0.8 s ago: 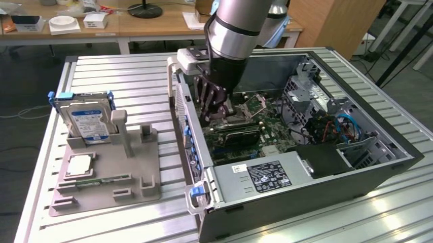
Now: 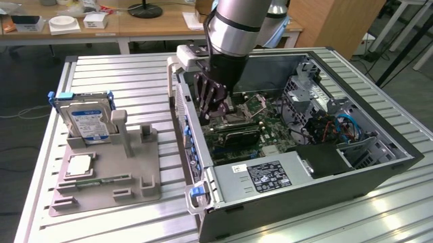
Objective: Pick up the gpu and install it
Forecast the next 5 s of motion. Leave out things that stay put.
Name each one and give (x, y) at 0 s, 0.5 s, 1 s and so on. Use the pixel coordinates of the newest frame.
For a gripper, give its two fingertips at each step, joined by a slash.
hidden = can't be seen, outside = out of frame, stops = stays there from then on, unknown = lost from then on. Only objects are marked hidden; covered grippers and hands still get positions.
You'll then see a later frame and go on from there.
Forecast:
gripper: (204, 123)/(204, 124) (204, 125)/(204, 125) (205, 129)/(205, 129) (205, 129)/(205, 129) (205, 129)/(205, 129) (204, 129)/(204, 129) (203, 129)/(203, 129) (205, 130)/(205, 130) (207, 129)/(207, 129) (206, 129)/(206, 129) (211, 129)/(212, 130)

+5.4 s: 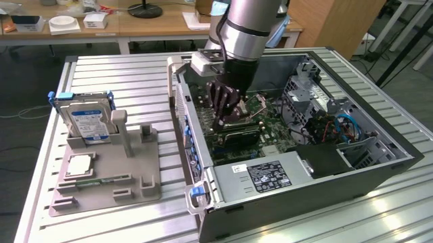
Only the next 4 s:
gripper: (218, 130)/(218, 130) (228, 129)/(228, 130) (235, 129)/(235, 129) (236, 131)/(236, 131) (236, 133)/(236, 133) (236, 134)/(236, 134) (238, 129)/(238, 129) (239, 123)/(239, 123) (239, 123)/(239, 123)

